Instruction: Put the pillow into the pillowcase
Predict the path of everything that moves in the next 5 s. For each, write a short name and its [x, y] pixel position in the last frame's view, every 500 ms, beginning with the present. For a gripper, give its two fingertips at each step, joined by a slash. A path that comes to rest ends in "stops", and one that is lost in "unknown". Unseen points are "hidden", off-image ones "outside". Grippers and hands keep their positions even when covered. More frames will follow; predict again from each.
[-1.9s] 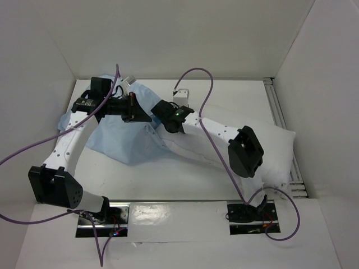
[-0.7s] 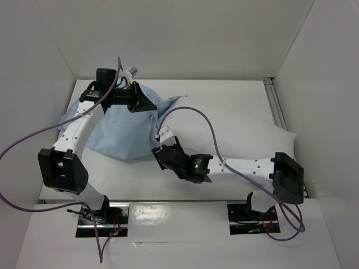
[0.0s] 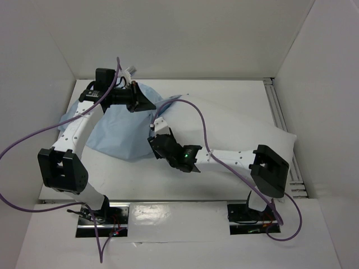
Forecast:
white pillow: [227, 140] [227, 140] [226, 142] [229, 150] stops
light blue pillowcase: [119, 120] [119, 120] [118, 121] [120, 127] [119, 126] [119, 127] [119, 128] [120, 127] [122, 127] [127, 127] [130, 128]
robot's left gripper: [156, 108]/[156, 108] [155, 108]/[155, 108] [152, 96]/[152, 96] [155, 129]/[155, 129] [157, 121]/[157, 121] [156, 125]/[156, 125] [151, 113]/[161, 112] [161, 118]/[161, 118] [165, 94]/[165, 94] [187, 106]/[187, 106] [194, 112]/[194, 112]
robot's right gripper: [156, 146]/[165, 140] [159, 144]/[159, 144] [161, 134]/[161, 134] [175, 167]/[178, 166] [177, 133]/[197, 131] [189, 144]/[189, 144] [187, 149]/[187, 149] [187, 149]/[187, 149] [188, 152]/[188, 152] [187, 142]/[187, 142] [190, 138]/[190, 138]

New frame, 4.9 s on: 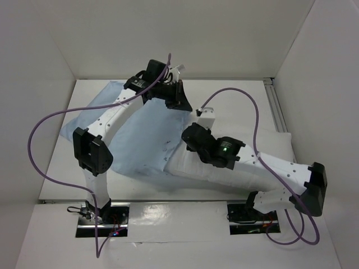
white pillow: [229, 152] [233, 152] [233, 152] [234, 151] [230, 141] [231, 142] [230, 143] [230, 142] [228, 125] [208, 145] [214, 146]
light blue pillowcase: [130, 129] [131, 123] [130, 120] [129, 119] [129, 118] [129, 119] [129, 120] [130, 122] [147, 138] [147, 112] [151, 103]
robot's left gripper: [192, 110]/[192, 110] [172, 116]/[187, 113] [151, 143]/[168, 144] [161, 145]/[161, 145] [181, 137]/[181, 137] [162, 140]/[177, 143] [173, 116]/[188, 119] [183, 113]/[183, 113] [211, 107]/[211, 107] [201, 109]/[201, 109] [194, 111]/[205, 111]
robot's right gripper: [191, 137]/[191, 137] [194, 131]/[194, 131] [196, 126]/[196, 126] [195, 125]/[195, 125] [193, 110]/[193, 110] [184, 110]/[196, 113] [222, 113]/[242, 121] [230, 133]/[231, 134] [216, 107]/[216, 107] [197, 133]/[197, 133] [214, 122]/[214, 122]

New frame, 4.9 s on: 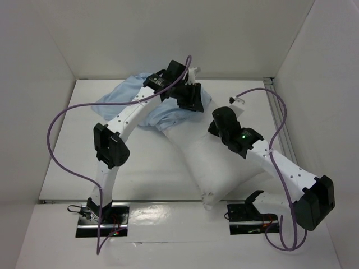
white pillow: [213, 147] [219, 138] [222, 134] [222, 133] [224, 127] [226, 120] [222, 121] [218, 123] [216, 127] [221, 159] [207, 147]
light blue pillowcase: [151, 103] [150, 103] [149, 104] [149, 103] [148, 114] [144, 125] [140, 118] [145, 113] [148, 119] [136, 158] [126, 145]
robot's left gripper: [196, 110]/[204, 111] [157, 120]/[160, 121] [158, 142]/[169, 144] [160, 133]/[164, 134] [180, 135]/[180, 135] [192, 124]/[192, 124] [184, 111]/[184, 111] [191, 111]/[191, 111] [204, 105]/[204, 105] [190, 137]/[190, 137] [186, 105]/[198, 107]
robot's right gripper: [213, 123]/[213, 123] [218, 116]/[218, 116] [218, 114]/[218, 114] [218, 113]/[218, 113] [217, 111]/[217, 111] [214, 105]/[214, 106] [229, 114]/[248, 123] [227, 132]/[227, 132] [230, 115]/[230, 115] [242, 139]/[242, 139] [230, 125]/[232, 126]

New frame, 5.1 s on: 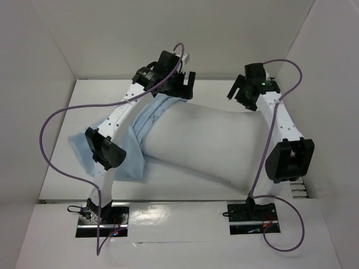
white pillow: [203, 143] [203, 129] [203, 130] [199, 128] [189, 121] [188, 125] [193, 126] [199, 130] [205, 124] stops
light blue pillowcase: [123, 140] [128, 119] [127, 118] [126, 118] [122, 109] [122, 107] [129, 108] [130, 107] [136, 106] stops
robot's left gripper: [174, 93]/[192, 96] [151, 92]/[165, 94] [140, 121]/[154, 121] [151, 119]/[151, 119] [214, 96]/[214, 96] [184, 110]/[192, 111] [119, 119]/[136, 115] [112, 143]/[125, 135] [107, 113]/[107, 113] [91, 69]/[108, 61] [137, 118]/[153, 117]
robot's right gripper: [231, 99]/[246, 107] [240, 97]/[256, 106] [242, 123]/[259, 132] [241, 134]/[255, 144] [226, 117]/[226, 117] [227, 135]/[227, 135] [225, 101]/[243, 109] [163, 127]/[181, 124] [185, 121]/[185, 121] [193, 126]/[193, 126] [183, 128]/[201, 127]

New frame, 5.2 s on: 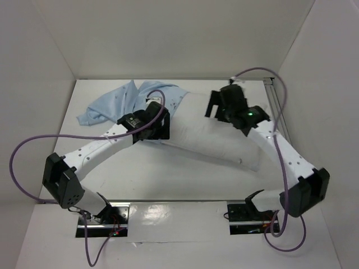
white pillow: [206, 126] [204, 127] [201, 128] [194, 129] [187, 131] [182, 133] [181, 136] [181, 134] [184, 126] [194, 117] [215, 115]
light blue pillowcase: [136, 109] [135, 107] [134, 106] [132, 109] [130, 111] [128, 114] [124, 114] [123, 115] [136, 108] [174, 85] [193, 79]
robot's left gripper: [147, 133]/[165, 134] [151, 133]/[164, 133] [151, 128]/[156, 128] [159, 127]/[159, 127] [189, 115]/[189, 115] [173, 113]/[189, 115] [151, 100]/[167, 102] [148, 98]/[151, 98] [172, 100]/[172, 100] [202, 107]/[204, 107] [166, 114]/[182, 118]
robot's right gripper: [208, 111]/[228, 116] [250, 126]/[265, 139] [242, 131]/[254, 143] [233, 134]/[233, 134] [211, 125]/[211, 125] [200, 149]/[201, 150] [197, 151]/[214, 154] [204, 150]/[221, 155] [203, 138]/[203, 138] [202, 140]/[203, 140] [230, 136]/[231, 136]

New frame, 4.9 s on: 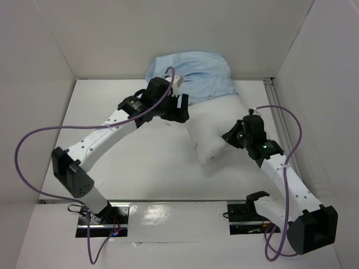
white pillow: [212, 115] [224, 117] [225, 116] [225, 116] [224, 115] [216, 112] [205, 127] [203, 146] [195, 137] [197, 120] [194, 102]
light blue pillowcase: [192, 78] [195, 81] [196, 80] [195, 80] [195, 81] [181, 86] [157, 117] [144, 145] [143, 128] [139, 109] [141, 92]
robot's left gripper: [172, 113]/[188, 117] [172, 129]/[186, 134] [186, 119]/[197, 124] [188, 107]/[195, 109] [190, 113]/[190, 113] [214, 119]/[214, 119] [214, 103]/[214, 103] [199, 92]/[199, 92] [181, 93]/[200, 97] [162, 118]/[174, 119] [163, 114]/[182, 117]
robot's right gripper: [225, 136]/[225, 136] [243, 136]/[243, 136] [244, 134]/[244, 135] [244, 134]/[244, 135] [242, 134]/[243, 134] [235, 128]/[235, 129] [237, 123]/[237, 123] [234, 138]/[235, 139] [230, 114]/[238, 126] [252, 98]/[265, 107] [239, 115]/[254, 124]

